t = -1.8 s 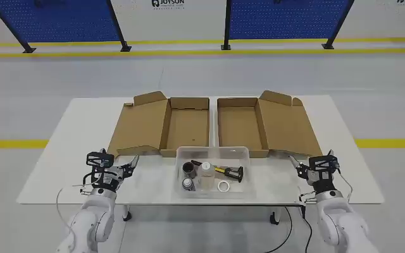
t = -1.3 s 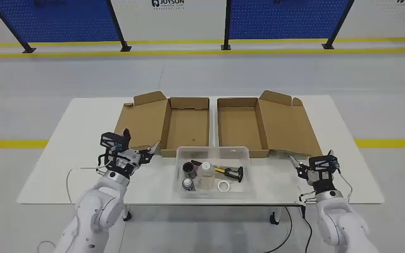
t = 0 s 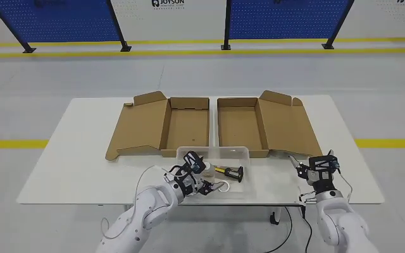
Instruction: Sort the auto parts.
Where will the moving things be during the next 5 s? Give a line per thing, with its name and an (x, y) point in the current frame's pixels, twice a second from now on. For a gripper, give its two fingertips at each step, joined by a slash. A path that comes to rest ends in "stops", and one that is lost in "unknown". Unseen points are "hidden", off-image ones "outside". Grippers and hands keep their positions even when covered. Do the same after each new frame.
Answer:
clear plastic bottle: (206, 176) (210, 173) (213, 170) (225, 167) (234, 166) (234, 166) (235, 165) stops
white ring: (223, 186) (223, 186) (223, 186) (230, 187) (235, 188) stops
robot's left gripper: (200, 157)/(224, 186) (200, 156)/(223, 184) (204, 160)/(220, 177) (224, 169)/(224, 169) (217, 155)/(235, 178) (214, 153)/(236, 181) (219, 153)/(242, 179) (220, 153)/(242, 176) (227, 159)/(243, 175) (228, 160)/(243, 174) (230, 158)/(244, 172)

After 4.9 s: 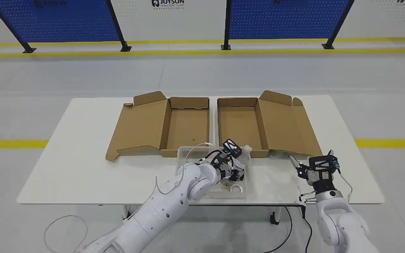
clear plastic bottle: (237, 165) (239, 157) (241, 168) (240, 172) (211, 137) (200, 127) (192, 122) (185, 119) (183, 122) (182, 124) (179, 128)
robot's left gripper: (229, 159)/(244, 173) (232, 151)/(246, 166) (235, 158)/(248, 178) (234, 163)/(245, 184) (204, 131)/(220, 144) (195, 123)/(212, 135) (183, 116)/(201, 125) (175, 115)/(192, 120) (175, 120)/(191, 125) (173, 121)/(190, 126) (168, 124)/(188, 129)

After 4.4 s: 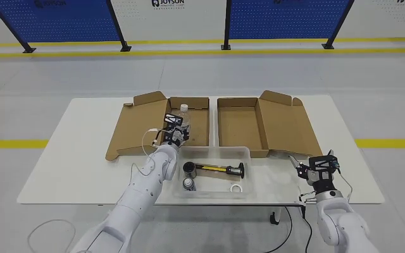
clear plastic bottle: (183, 123) (179, 127) (176, 131) stops
robot's left gripper: (174, 121)/(190, 126) (170, 124)/(187, 128) (161, 124)/(191, 132) (158, 113)/(190, 121) (180, 115)/(211, 135) (199, 143)/(218, 173) (199, 144)/(217, 175) (197, 144)/(209, 176) (195, 151)/(202, 169) (190, 152)/(194, 165) (185, 152)/(190, 168)

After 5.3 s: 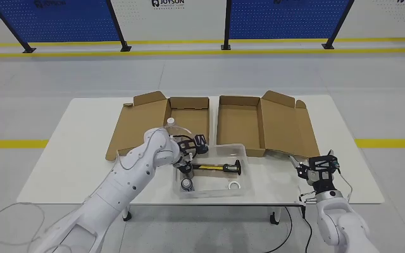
dark cylindrical part: (188, 171) (193, 173) (197, 176) (200, 177) (202, 173) (209, 166) (216, 169) (215, 172) (202, 148) (193, 132) (195, 135)
robot's left gripper: (184, 154)/(188, 170) (191, 157)/(195, 173) (198, 160)/(201, 175) (198, 163)/(200, 175) (202, 169)/(202, 170) (208, 158)/(208, 158) (218, 167)/(218, 168) (215, 167)/(215, 168) (201, 139)/(202, 140) (189, 126)/(190, 126) (192, 131)/(193, 131)

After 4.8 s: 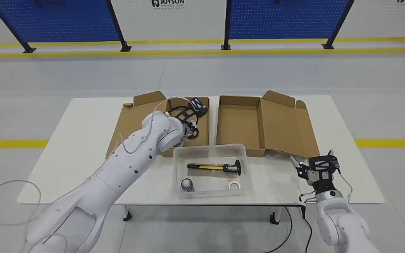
dark cylindrical part: (192, 132) (199, 138) (202, 141) stops
robot's left gripper: (190, 128)/(191, 129) (197, 135)/(197, 136) (201, 138)/(201, 139) (199, 138)/(200, 140) (196, 129)/(203, 138) (197, 110)/(215, 138) (201, 145)/(213, 182) (187, 165)/(194, 204) (180, 164)/(184, 201) (182, 169)/(184, 193) (182, 170)/(185, 194)

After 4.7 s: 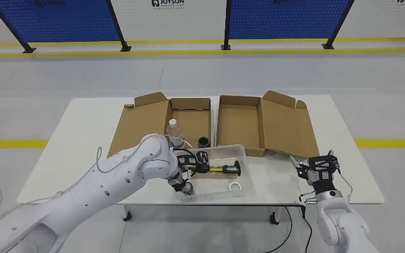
silver cylindrical part: (188, 189) (188, 189) (188, 189) (189, 189) (189, 189) (189, 189) (190, 189) (192, 182) (196, 174) (194, 173) (193, 153)
robot's left gripper: (182, 170)/(185, 193) (183, 171)/(186, 195) (184, 172)/(186, 196) (185, 173)/(187, 198) (187, 175)/(189, 199) (189, 179)/(190, 196) (189, 179)/(190, 194) (190, 169)/(192, 184) (194, 163)/(196, 179) (192, 161)/(194, 177) (189, 143)/(194, 158)

